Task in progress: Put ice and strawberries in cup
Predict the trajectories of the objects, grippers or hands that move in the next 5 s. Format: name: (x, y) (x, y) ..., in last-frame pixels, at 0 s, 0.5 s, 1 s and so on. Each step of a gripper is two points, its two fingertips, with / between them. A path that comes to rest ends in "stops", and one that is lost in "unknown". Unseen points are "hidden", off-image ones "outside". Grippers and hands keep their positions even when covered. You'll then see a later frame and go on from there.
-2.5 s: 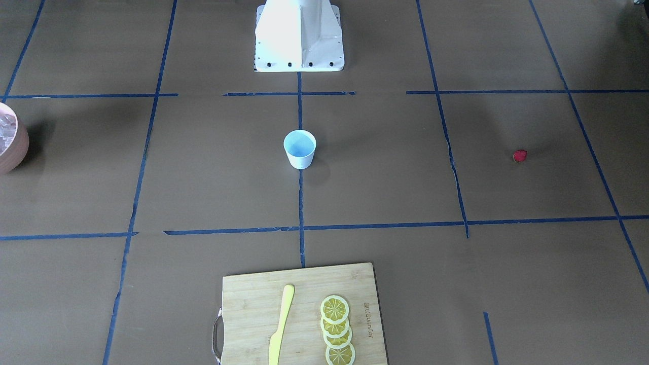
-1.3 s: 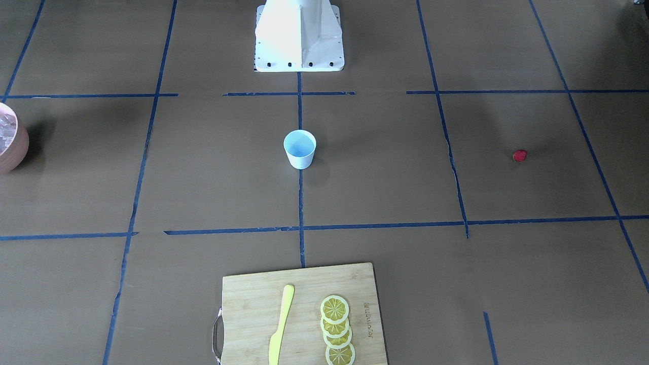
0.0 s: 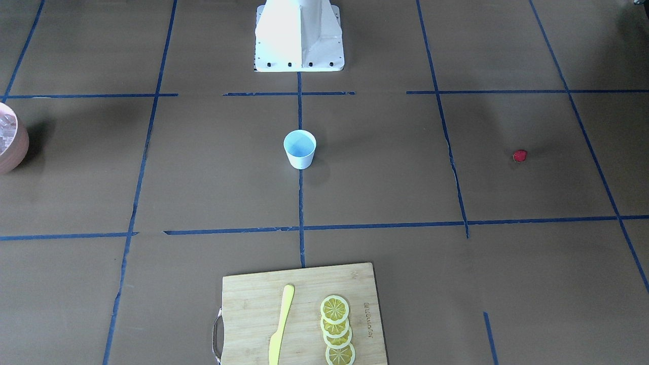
robot's right gripper: outside outside outside outside (2, 126)/outside (4, 132)/outside (1, 132)/outside (0, 129)/outside (12, 113)/(4, 112) (124, 106)/(117, 106) (245, 117)/(238, 116)

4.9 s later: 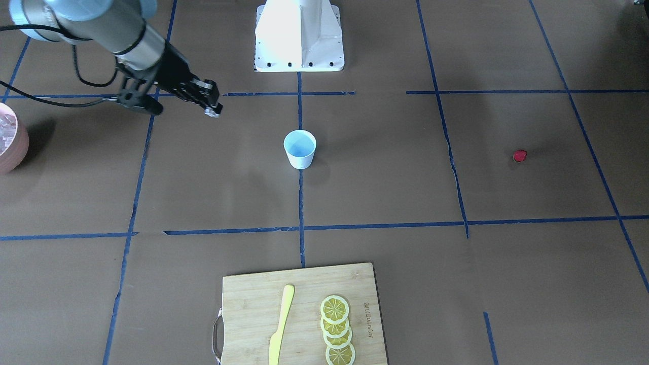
clear ice cube: (211, 113) (246, 122) (281, 132) (299, 137) hidden hidden hidden hidden hidden hidden hidden
robot's right gripper: (220, 112)/(213, 111) (284, 129)/(277, 126) (305, 139)/(298, 136) (313, 141)/(294, 134) (281, 141)/(257, 132) (153, 138)/(126, 132) (35, 122)/outside outside outside outside outside

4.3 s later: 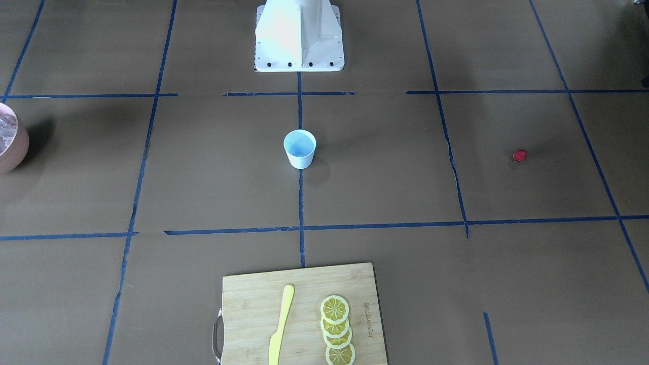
clear ice cube: hidden hidden hidden hidden hidden hidden hidden (209, 104) (258, 120) (299, 134) (300, 140)
robot's right gripper: outside outside outside outside outside outside (75, 112)/(67, 111) (219, 107)/(212, 106) (291, 126)/(283, 123) (308, 140)/(301, 137) (313, 143)/(297, 137)

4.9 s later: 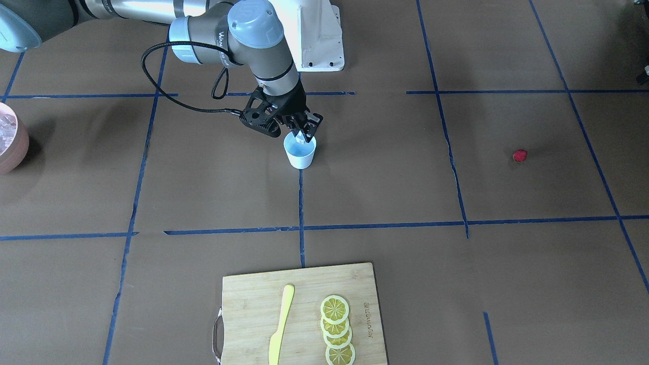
clear ice cube: (300, 138) (300, 144) (299, 151) stops
robot's right gripper: (311, 143)/(299, 138) (305, 145)/(283, 135) (190, 132)/(166, 126) (51, 119)/(18, 120) outside outside outside outside outside outside outside

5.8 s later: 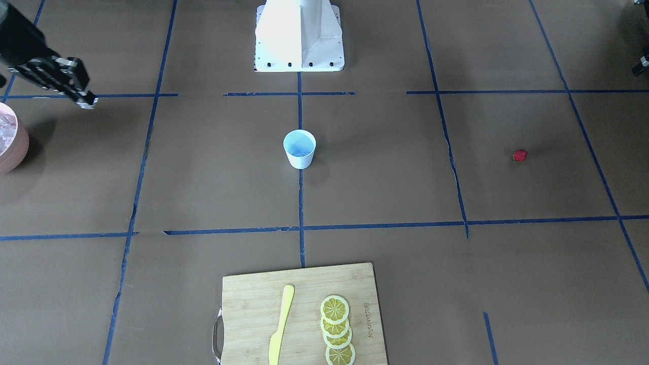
clear ice cube: (87, 103) (188, 104) (243, 118) (297, 133) (300, 144) (299, 151) stops
robot's left gripper: outside/(645, 76) outside/(645, 76) outside/(645, 76) outside/(645, 76) outside/(645, 76) outside/(641, 77) (636, 98)/(604, 91) (592, 119)/(559, 116) (551, 137)/(518, 137) (538, 156)/(506, 156) (539, 160)/(507, 160)
robot's right gripper: (98, 102)/(88, 101) (228, 109)/(219, 107) (296, 132)/(288, 129) (307, 139)/(299, 135) (307, 142)/(296, 138) (307, 144)/(288, 136) (208, 132)/(182, 121) (82, 111)/(46, 105) (32, 99)/outside (28, 97)/outside (26, 97)/outside

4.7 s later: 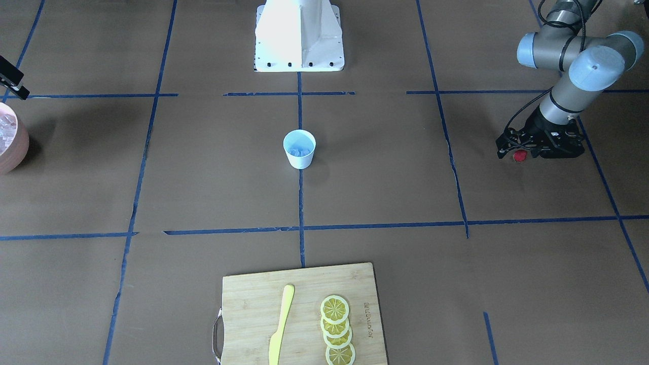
red strawberry: (519, 155) (519, 155) (519, 155) (518, 155) (509, 154) (436, 146) (363, 137) (312, 135) (307, 144) (302, 153) (301, 155)
robot's left gripper: (538, 160)/(505, 160) (539, 159)/(508, 160) (536, 161)/(512, 162) (526, 161)/(515, 162) (490, 146)/(479, 145) (392, 125)/(381, 124) (327, 129)/(315, 130) (314, 142)/(301, 143) (312, 140)/(298, 141) (317, 138)/(293, 140) (375, 124)/(349, 124)
robot's right gripper: (26, 97)/outside (26, 97)/outside (26, 97)/outside (27, 97)/outside (27, 97)/outside (23, 97)/outside (21, 96)/outside (19, 95)/outside (19, 95)/outside (18, 95)/outside outside

